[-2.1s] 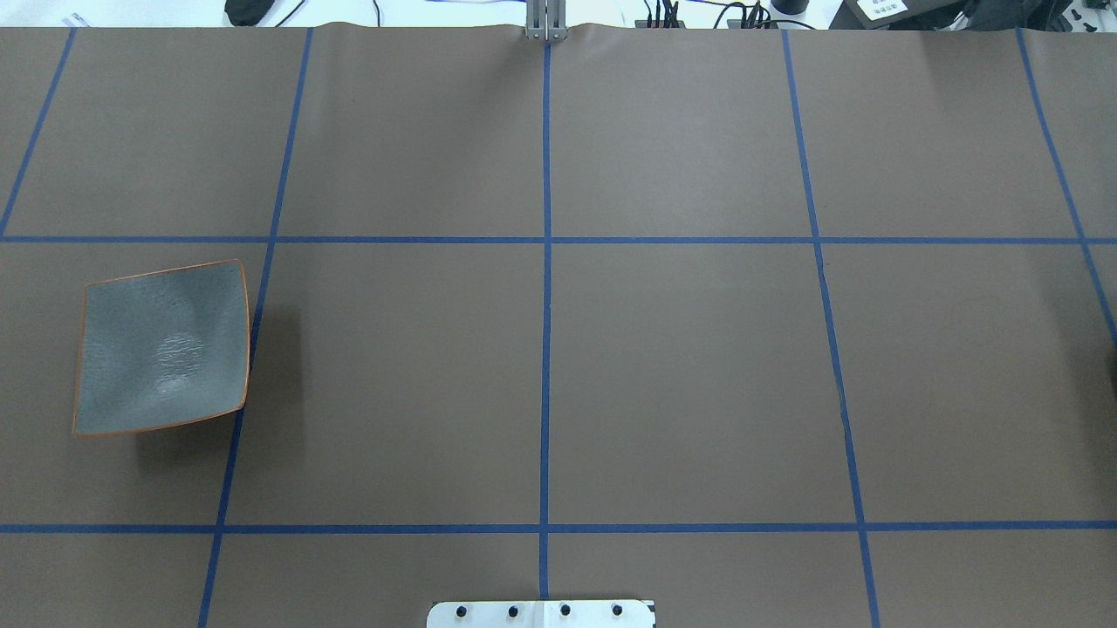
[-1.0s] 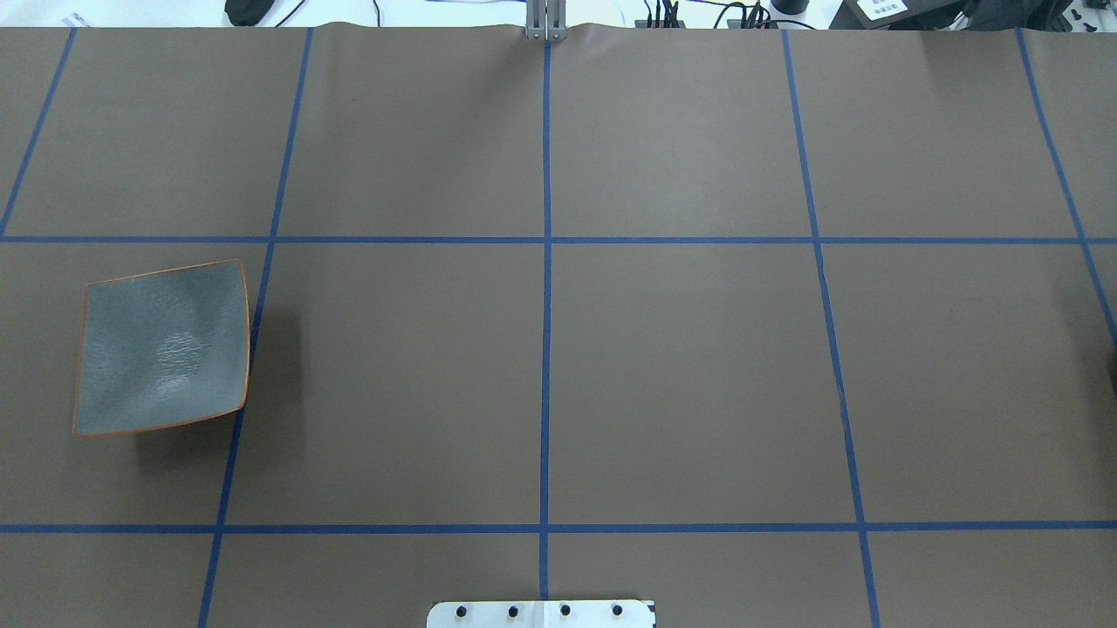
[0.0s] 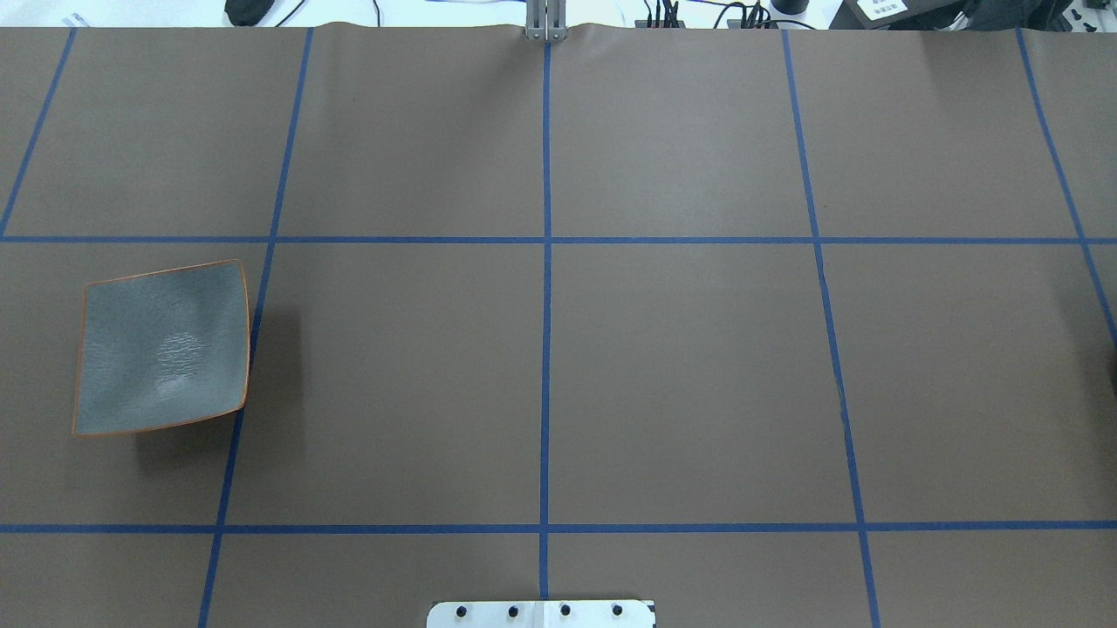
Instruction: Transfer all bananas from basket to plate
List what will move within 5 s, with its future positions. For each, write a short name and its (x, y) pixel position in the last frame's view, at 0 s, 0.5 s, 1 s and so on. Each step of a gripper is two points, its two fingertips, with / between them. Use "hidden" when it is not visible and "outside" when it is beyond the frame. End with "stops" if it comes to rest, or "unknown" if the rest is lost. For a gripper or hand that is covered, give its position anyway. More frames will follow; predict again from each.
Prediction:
yellow banana: hidden hidden hidden hidden (1103, 84) (980, 113) (845, 150) (767, 180) (688, 210) (654, 218) (646, 219)
robot's left gripper: outside outside outside outside outside (3, 87)/(68, 84) (149, 94)/(209, 84) (269, 105)/(319, 70) (413, 148)/(460, 104) (506, 178)/(556, 137) (559, 199)/(610, 161)
robot's right gripper: outside outside outside outside outside (1005, 178)/(1026, 169) (804, 208)/(830, 205) (714, 250)/(743, 252) (674, 275)/(702, 275) (650, 281)/(677, 278) (645, 280)/(671, 277)

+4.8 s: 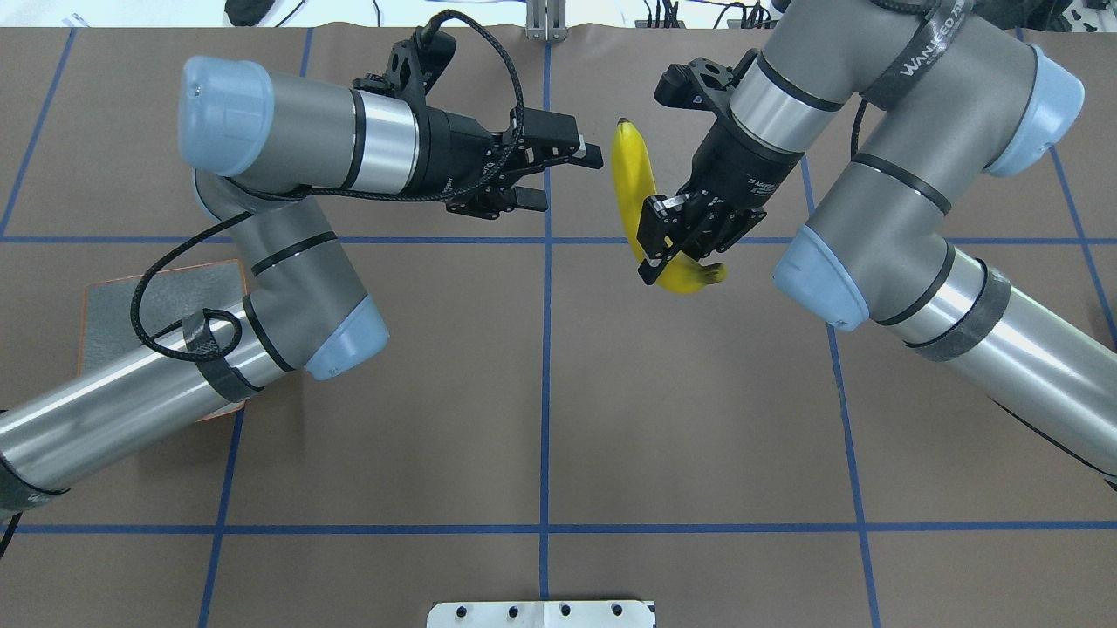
yellow banana: (648, 218) (644, 220) (644, 220) (644, 220) (644, 220) (644, 220) (646, 220) (649, 220) (649, 221) (642, 242) (618, 239)
robot's left gripper: (548, 199)/(599, 161) (565, 193)/(617, 155) (584, 201)/(636, 164) (600, 207)/(653, 171) (615, 205)/(660, 175) (627, 213)/(665, 189) (636, 212)/(662, 196) (637, 211)/(661, 196) (637, 223)/(661, 209) (631, 233)/(654, 219) (608, 230)/(630, 216)
robot's right gripper: (646, 279)/(672, 276) (642, 282)/(668, 279) (640, 285)/(666, 282) (641, 285)/(667, 282) (641, 284)/(667, 282) (641, 284)/(667, 281) (643, 284)/(669, 281) (629, 276)/(690, 275) (622, 264)/(688, 266) (631, 246)/(698, 250) (661, 198)/(728, 206)

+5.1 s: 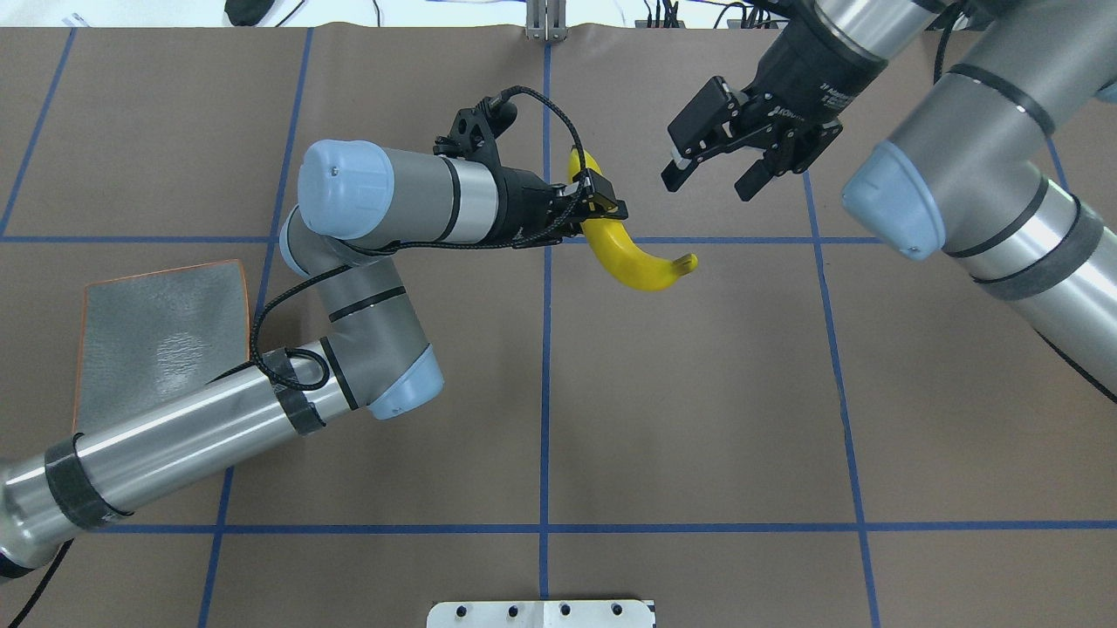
yellow banana: (614, 237) (503, 194) (362, 192) (257, 233) (187, 286) (164, 302) (158, 317) (175, 337) (168, 341) stops
robot's left gripper: (601, 226)/(623, 213) (500, 190)/(522, 178) (351, 177)/(374, 168) (255, 220)/(277, 217) (188, 265)/(211, 266) (158, 291)/(182, 293) (147, 288)/(174, 290) (113, 277)/(171, 281) (81, 245)/(139, 245) (70, 218)/(127, 215) (88, 203)/(145, 200)
robot's right gripper: (669, 187)/(736, 195) (769, 110)/(842, 111) (859, 142)/(932, 128) (895, 163)/(968, 145) (903, 172)/(975, 155) (904, 175)/(976, 158) (902, 176)/(974, 161) (902, 176)/(974, 161) (917, 183)/(989, 165) (1062, 201)/outside outside

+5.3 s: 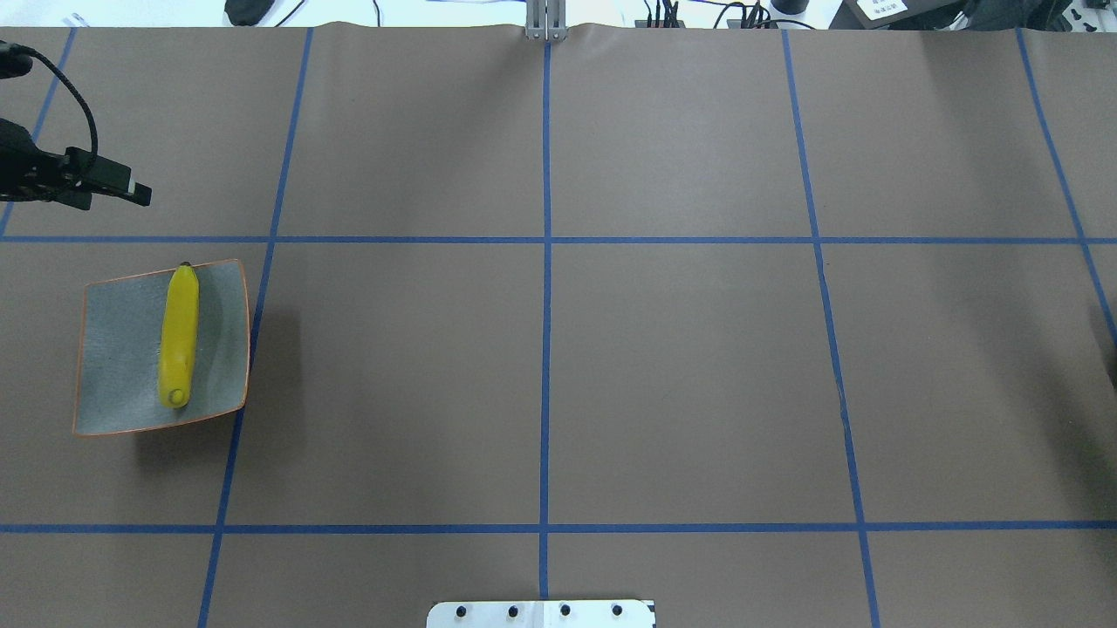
robot's left gripper: (96, 198)/(152, 195) (102, 195)/(158, 193) (100, 188)/(157, 187) (99, 188)/(157, 186) (102, 185)/(159, 184) (109, 178)/(166, 177) (113, 173)/(170, 172) stops

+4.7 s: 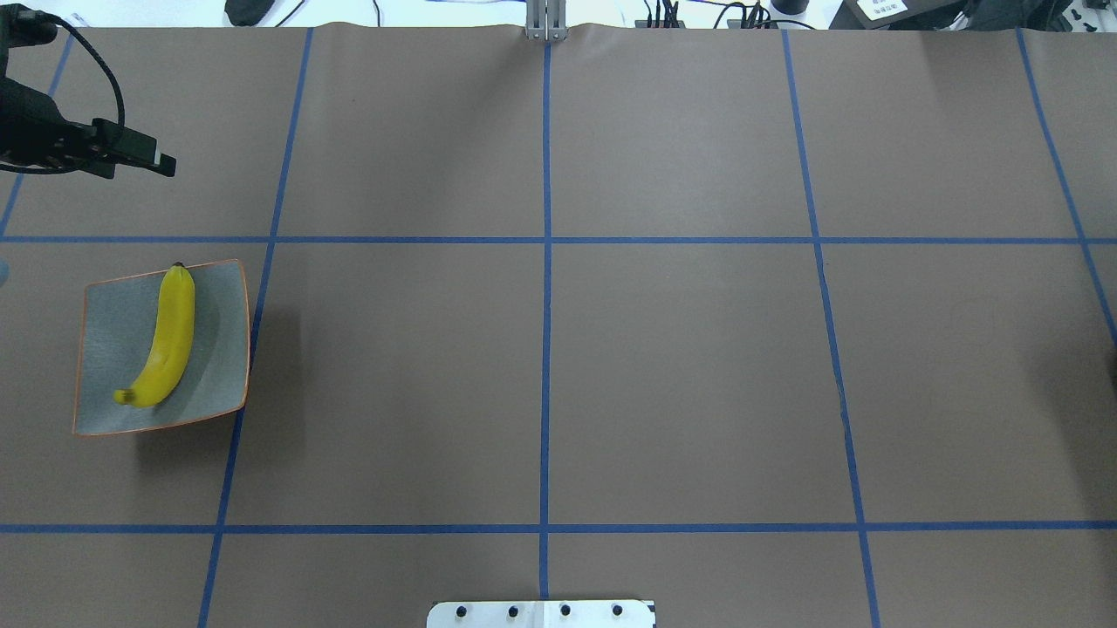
yellow banana: hidden hidden hidden hidden (1114, 328) (1086, 312) (945, 233) (802, 218) (695, 254) (624, 271) (583, 280)
robot's left gripper: (114, 170)/(171, 169) (114, 170)/(171, 169) (114, 170)/(171, 169) (115, 170)/(172, 170) (113, 173)/(170, 172) (117, 172)/(174, 170) (191, 152)/(247, 142) (322, 162)/(376, 135) (421, 193)/(464, 154) (494, 242)/(534, 204) (517, 242)/(557, 205)
robot's right gripper: outside outside outside outside outside outside (963, 271)/(991, 262) (810, 275)/(842, 268) (685, 316)/(714, 312) (615, 330)/(643, 325) (582, 338)/(611, 333)

